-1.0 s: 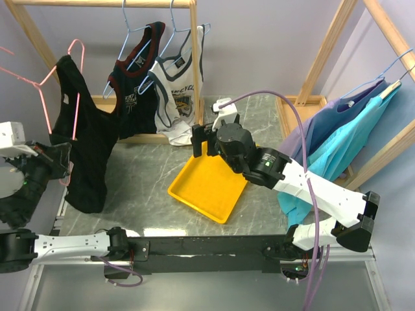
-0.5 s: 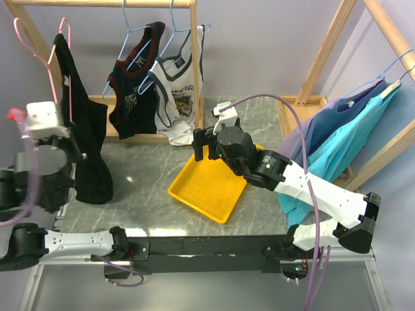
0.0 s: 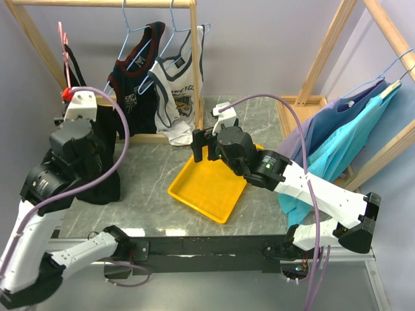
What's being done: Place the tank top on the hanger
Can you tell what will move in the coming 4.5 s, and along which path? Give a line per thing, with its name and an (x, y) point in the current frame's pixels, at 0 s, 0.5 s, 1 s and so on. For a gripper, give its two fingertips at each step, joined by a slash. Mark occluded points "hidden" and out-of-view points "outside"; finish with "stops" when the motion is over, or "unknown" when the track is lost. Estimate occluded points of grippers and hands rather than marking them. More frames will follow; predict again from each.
black tank top: (91, 135) (91, 134) (91, 124) (92, 109) (96, 110) (96, 112) (95, 111) (93, 110) stops
pink wire hanger: (67, 76) (57, 72) (56, 60) (61, 41) (72, 46) (73, 48) (67, 51) stops
robot's left gripper: (74, 122)/(74, 122) (74, 113)/(75, 113) (64, 92)/(65, 92) (61, 66)/(61, 66) (73, 70)/(74, 70) (77, 76)/(77, 76) (45, 79)/(73, 71) (65, 67)/(97, 59) (160, 144)/(184, 147) (162, 171)/(183, 169)
robot's right gripper: (192, 144)/(216, 136) (191, 147)/(215, 138) (186, 149)/(209, 139) (183, 150)/(206, 140) (180, 150)/(203, 139) (179, 151)/(202, 140) (180, 154)/(203, 144) (188, 154)/(211, 145) (210, 163)/(233, 157) (222, 171)/(244, 168)

